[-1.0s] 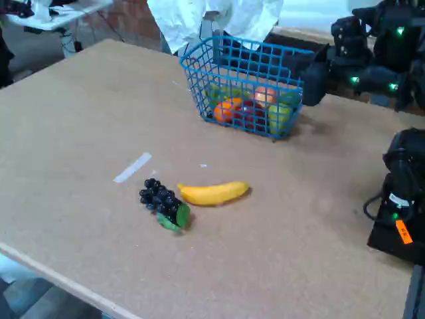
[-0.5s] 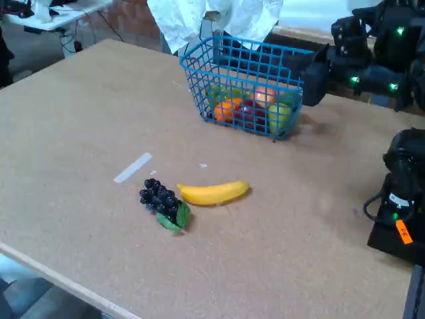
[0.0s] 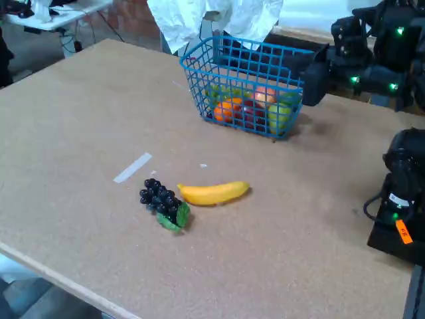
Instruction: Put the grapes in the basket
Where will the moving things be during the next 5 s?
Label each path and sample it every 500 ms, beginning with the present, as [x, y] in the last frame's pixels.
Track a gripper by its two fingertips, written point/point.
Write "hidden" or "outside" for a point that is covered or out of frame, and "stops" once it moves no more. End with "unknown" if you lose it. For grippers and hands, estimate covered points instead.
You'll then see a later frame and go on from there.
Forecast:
gripper: [281, 59]/[281, 59] [281, 59]/[281, 59] [281, 59]/[281, 59] [281, 59]/[281, 59] [281, 58]/[281, 58] [271, 52]/[271, 52] [218, 39]/[218, 39] [159, 86]/[170, 78] [149, 145]/[163, 139] [164, 180]/[180, 172] [157, 179]/[174, 172]

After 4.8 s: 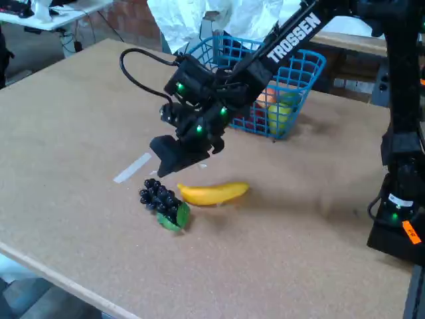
dark grape bunch with green leaves: [164, 204] [163, 206] [160, 206] [156, 204] [151, 201] [142, 167] [150, 78] [203, 12] [246, 11] [244, 46] [235, 64]
gripper: [158, 177]/[174, 171] [154, 193]/[170, 185] [146, 200]/[162, 192] [156, 202]/[171, 194] [156, 196]/[162, 193] [141, 168]/[147, 164] [148, 57]/[155, 51] outside outside [246, 43]/[253, 40] [236, 53]/[243, 50]

